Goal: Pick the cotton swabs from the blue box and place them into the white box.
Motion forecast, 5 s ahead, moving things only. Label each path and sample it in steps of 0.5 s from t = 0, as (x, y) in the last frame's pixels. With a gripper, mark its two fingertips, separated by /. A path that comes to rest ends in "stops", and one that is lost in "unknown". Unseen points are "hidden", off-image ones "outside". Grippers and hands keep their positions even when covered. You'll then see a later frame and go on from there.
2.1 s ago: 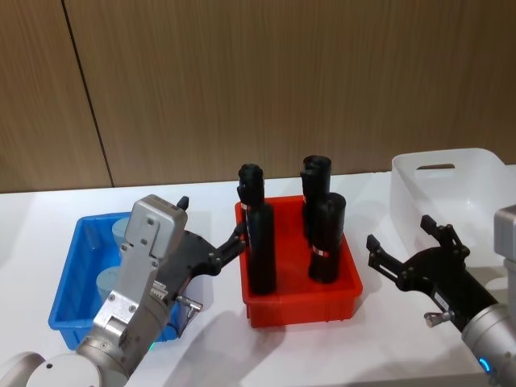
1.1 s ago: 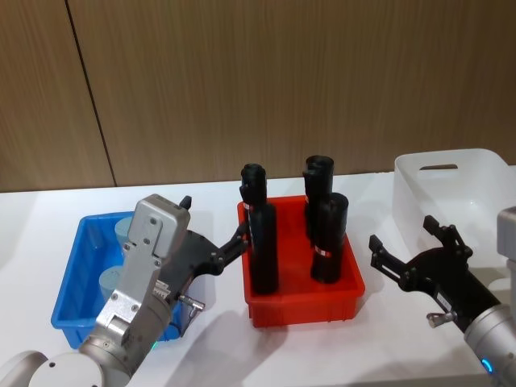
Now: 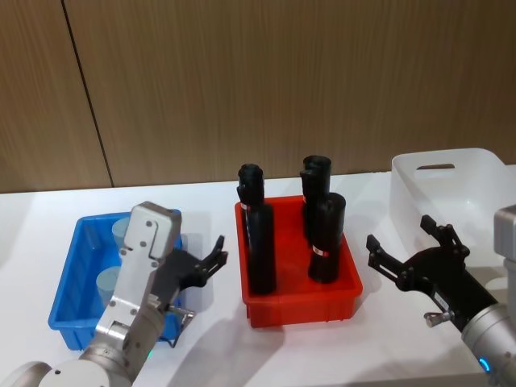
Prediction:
cotton swab jar with blue lid: (117, 290) (117, 290) (117, 290) (117, 290) (117, 290) (117, 290) (118, 290) (121, 289) (128, 273) (150, 246) (187, 225)
robot's left gripper: (167, 225)/(219, 243) (127, 253)/(179, 264) (95, 264)/(146, 270) (81, 269)/(132, 272) (80, 277)/(129, 279) (90, 276)/(138, 280) (99, 274)/(145, 278) (109, 276)/(144, 279) (109, 262)/(141, 266) (132, 218)/(165, 227) (173, 191)/(205, 202)

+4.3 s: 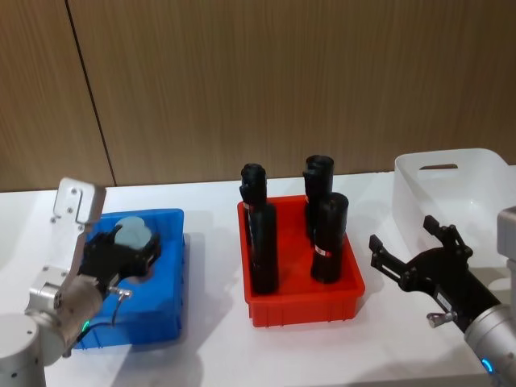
cotton swab jar with blue lid: (135, 254) (172, 233) (209, 213) (245, 202) (260, 199) (266, 198) stops
robot's left gripper: (119, 235)/(151, 242) (156, 199)/(188, 210) (195, 183)/(227, 195) (235, 175)/(265, 188) (250, 172)/(279, 185) (255, 171)/(284, 184) stops
robot's right gripper: (370, 243)/(422, 225) (370, 243)/(422, 225) (370, 243)/(422, 225) (370, 243)/(422, 225) (370, 243)/(422, 225) (361, 249)/(409, 227) (336, 249)/(379, 227) (305, 242)/(345, 219) (274, 237)/(313, 213) (254, 238)/(292, 212) (243, 236)/(281, 209)

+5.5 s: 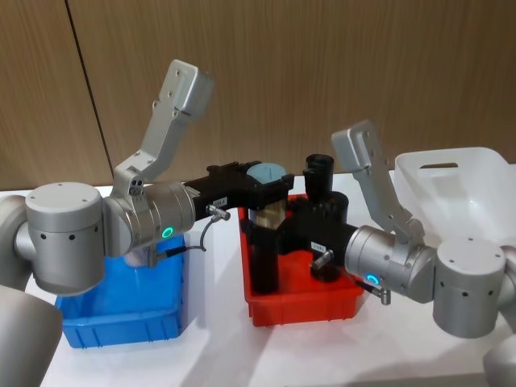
cotton swab jar with blue lid: (267, 198) (265, 198) (266, 193) (283, 185) (318, 172) (370, 156) (423, 147) (461, 157) (474, 206) (485, 252) (497, 268)
robot's right gripper: (241, 226)/(273, 204) (245, 218)/(270, 202) (245, 215)/(270, 198) (257, 209)/(283, 193) (297, 192)/(325, 179) (348, 173)/(377, 162) (401, 161)/(431, 153) (443, 172)/(474, 166) (465, 188)/(495, 183) (465, 196)/(512, 189) (468, 188)/(514, 182)

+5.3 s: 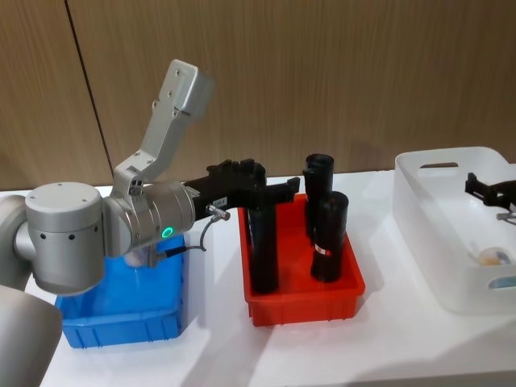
robot's left gripper: (249, 168)/(292, 187) (249, 168)/(292, 187) (241, 172)/(285, 193) (218, 184)/(264, 207) (199, 195)/(248, 219) (187, 204)/(239, 228) stops
robot's right gripper: (469, 180)/outside (469, 163)/outside (461, 168)/(512, 160) (433, 189)/(484, 178) (405, 213)/(455, 198) (376, 238)/(427, 220) (370, 243)/(422, 225) (370, 244)/(421, 225) (366, 251)/(413, 229) (360, 253)/(402, 231) (346, 248)/(382, 227)

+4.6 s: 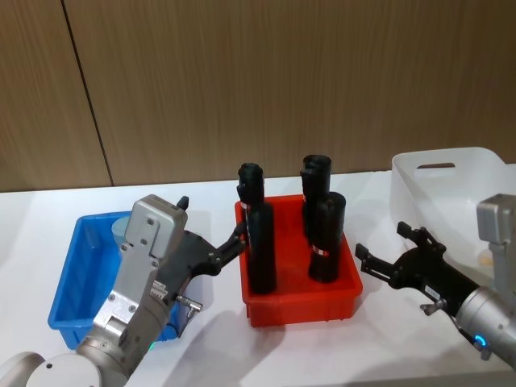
black roll of garbage bags: (327, 238) (327, 238) (327, 238) (327, 238) (327, 238) (327, 227) (327, 217) (345, 196) (390, 159) (428, 148) (453, 179)
robot's right gripper: (359, 252)/(400, 231) (341, 247)/(377, 226) (323, 243)/(357, 222) (318, 234)/(352, 214) (313, 230)/(347, 210) (312, 225)/(337, 209) (314, 214)/(332, 203) (323, 176)/(343, 164) (368, 133)/(391, 121) (430, 120)/(456, 110) (475, 136)/(504, 127)

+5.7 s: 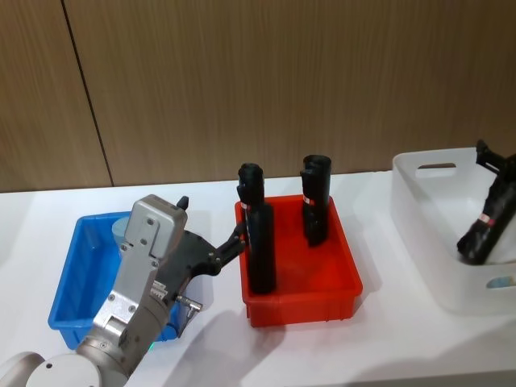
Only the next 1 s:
black roll of garbage bags: (489, 221) (459, 223) (470, 227)

